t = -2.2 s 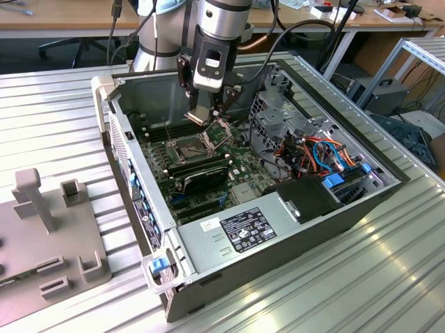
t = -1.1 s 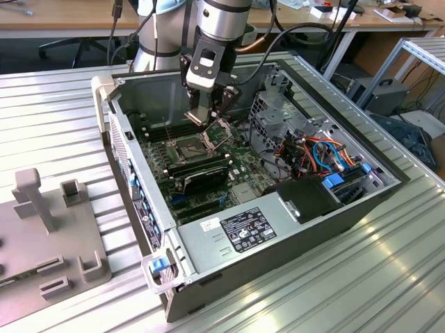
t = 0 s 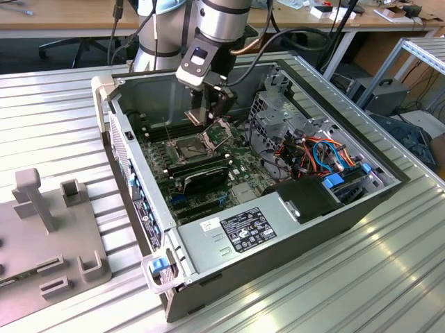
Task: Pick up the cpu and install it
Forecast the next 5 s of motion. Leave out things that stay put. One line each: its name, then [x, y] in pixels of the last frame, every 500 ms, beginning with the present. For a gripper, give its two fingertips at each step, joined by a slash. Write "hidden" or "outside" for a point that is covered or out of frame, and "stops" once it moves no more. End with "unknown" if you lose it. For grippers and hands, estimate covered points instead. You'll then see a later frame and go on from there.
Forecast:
square silver CPU: [198, 116] [198, 117] [198, 117] [198, 118] [198, 118] [198, 118] [197, 119] [197, 120] [197, 122] [196, 126] [196, 127]
gripper: [208, 122]/[197, 108] [207, 123]/[198, 108] [207, 123]/[198, 109] [207, 124]/[197, 110] [207, 124]/[197, 110] [207, 125]/[197, 110] [207, 125]/[197, 110] [207, 126]/[197, 112] [206, 129]/[196, 115] [204, 132]/[195, 118] [204, 135]/[195, 121]

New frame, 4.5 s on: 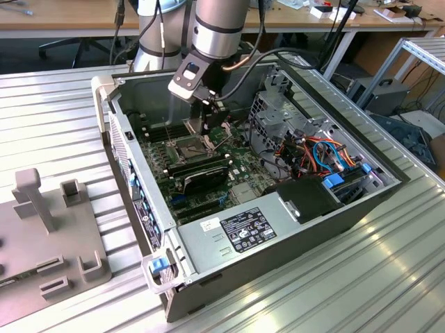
square silver CPU: [196, 126] [196, 127] [195, 128] [195, 129] [195, 129] [195, 129] [195, 130] [195, 132] [194, 135] [194, 137] [194, 139]
gripper: [204, 132]/[195, 118] [204, 135]/[195, 121] [204, 136]/[195, 121] [204, 136]/[195, 122] [204, 136]/[195, 122] [204, 136]/[195, 122] [204, 136]/[195, 122] [203, 137]/[194, 123] [202, 141]/[194, 127] [202, 144]/[193, 130] [201, 145]/[192, 131]

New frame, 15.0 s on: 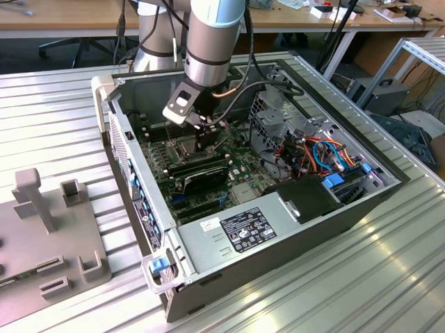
gripper: [199, 149]/[189, 133] [199, 148]/[190, 132] [199, 148]/[190, 132] [200, 148]/[190, 132] [200, 147]/[190, 131] [200, 144]/[190, 127] [200, 144]/[190, 127] [200, 144]/[190, 127] [200, 143]/[191, 128] [198, 140]/[193, 132] [196, 138]/[194, 135]

